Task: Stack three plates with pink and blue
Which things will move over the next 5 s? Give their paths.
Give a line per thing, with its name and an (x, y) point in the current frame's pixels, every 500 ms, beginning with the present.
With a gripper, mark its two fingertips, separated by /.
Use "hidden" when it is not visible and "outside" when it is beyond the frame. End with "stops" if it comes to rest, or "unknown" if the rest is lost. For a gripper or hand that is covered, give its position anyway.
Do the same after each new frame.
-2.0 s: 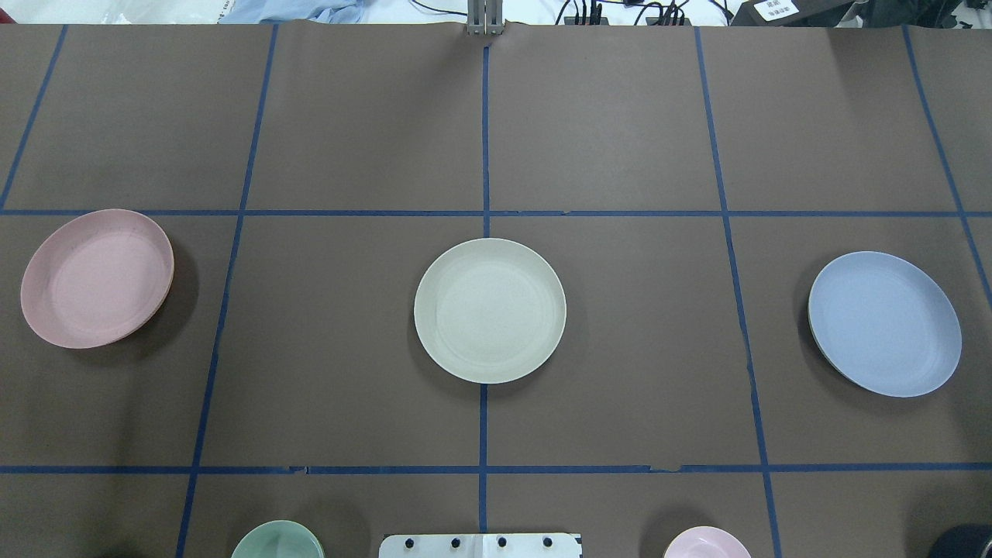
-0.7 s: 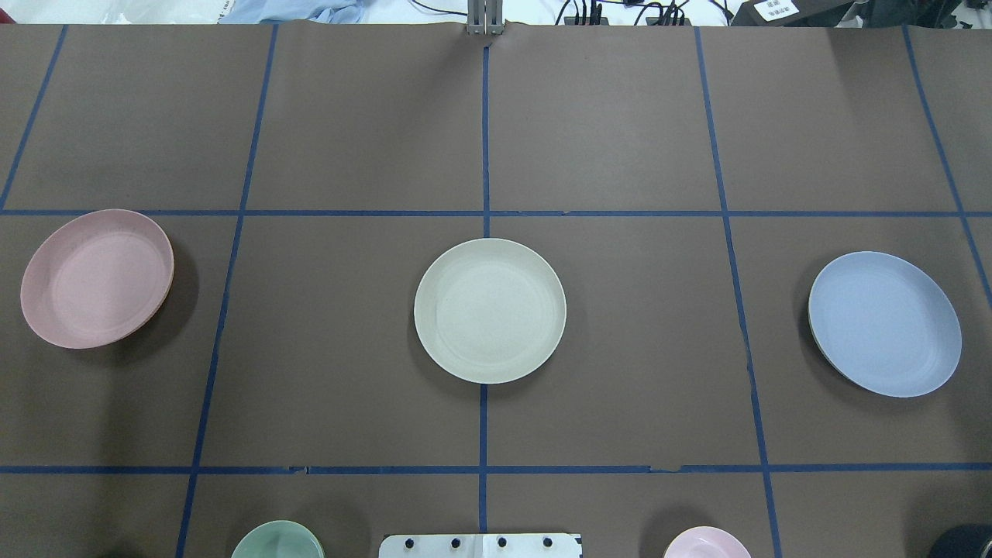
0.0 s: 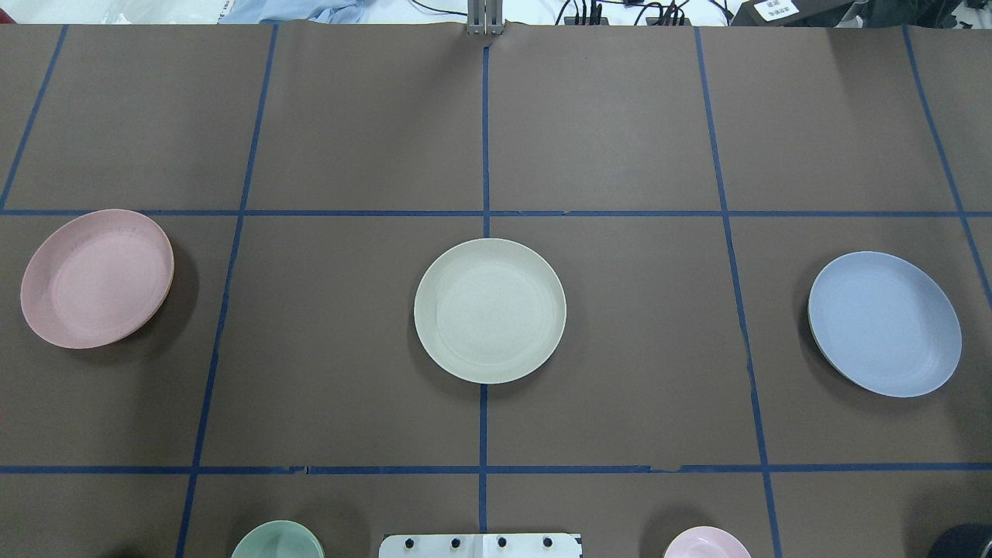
pink plate: (98, 279) (98, 279) (98, 279) (98, 279) (106, 281) (123, 289) (170, 257) (283, 218) (418, 240) (486, 283) (493, 309)
robot's left gripper: outside outside outside/(22, 237) (13, 249)/(50, 265) (44, 260)/(63, 268) (66, 259)/(67, 260) (108, 231)/(109, 231) (209, 195)/(211, 196) (360, 231)/(362, 230) (413, 272)/(415, 272) (419, 294)/(420, 294)

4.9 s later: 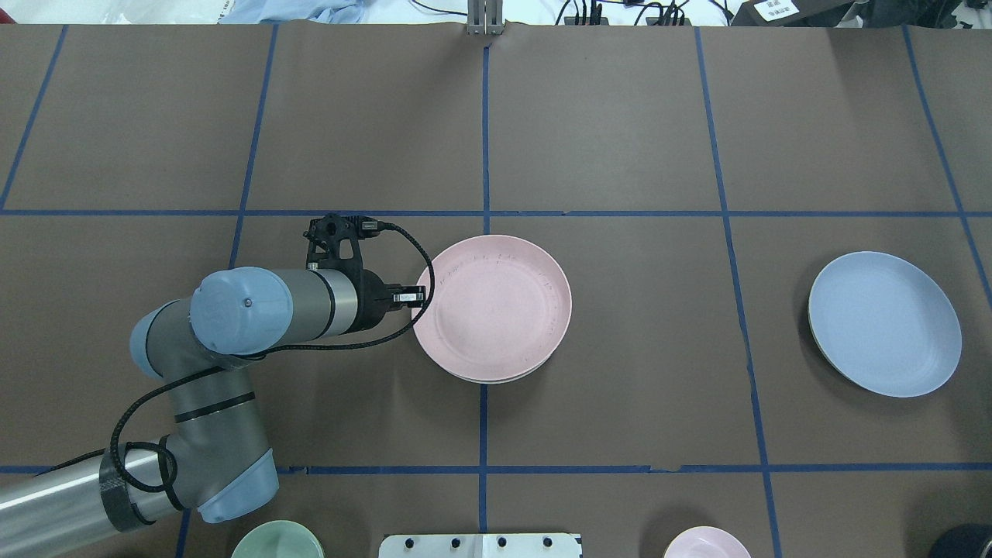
blue plate: (885, 324) (885, 324) (885, 324) (885, 324) (885, 324) (883, 325) (880, 326) (877, 327) (826, 285) (743, 258) (652, 260)
robot's left gripper: (419, 293)/(421, 293) (411, 298)/(426, 298) (359, 253)/(412, 263) (214, 151)/(265, 182) (53, 95)/(101, 140) (32, 95)/(81, 141) stops
robot's right gripper: outside outside outside outside (971, 281)/outside (951, 301)/outside (942, 319)/(969, 320) (948, 324)/(955, 324) (907, 289)/(909, 289) (811, 216)/(813, 217) (682, 216)/(683, 217)

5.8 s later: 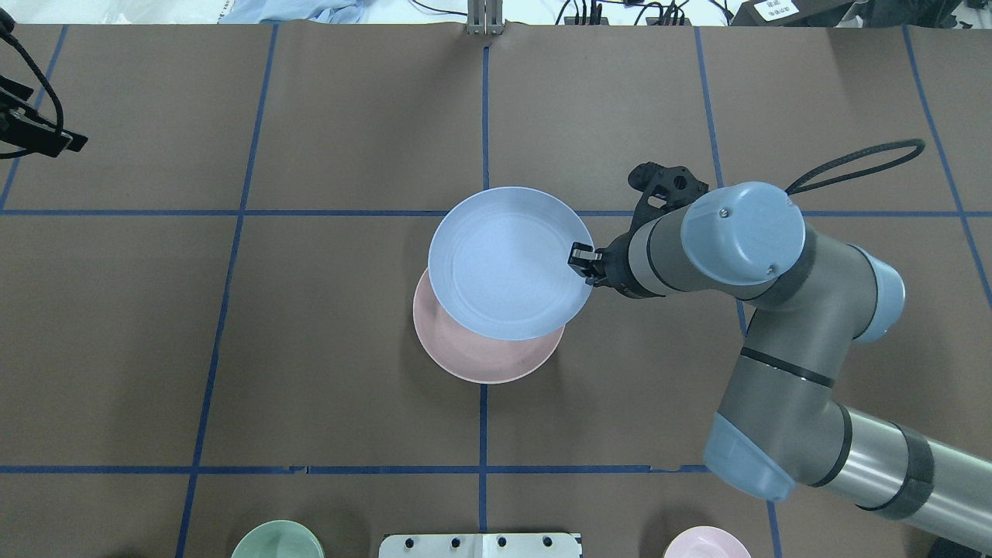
blue plate: (511, 263) (492, 298) (490, 306) stops
robot's left gripper: (32, 98)/(81, 143) (32, 100)/(81, 145) (33, 103)/(81, 147) (17, 123)/(66, 165) outside outside outside outside outside outside outside
robot's right gripper: (586, 285)/(588, 285) (568, 302)/(571, 302) (545, 286)/(576, 296) (587, 207)/(648, 224) (781, 123)/(844, 123) (977, 122)/outside outside outside outside outside outside

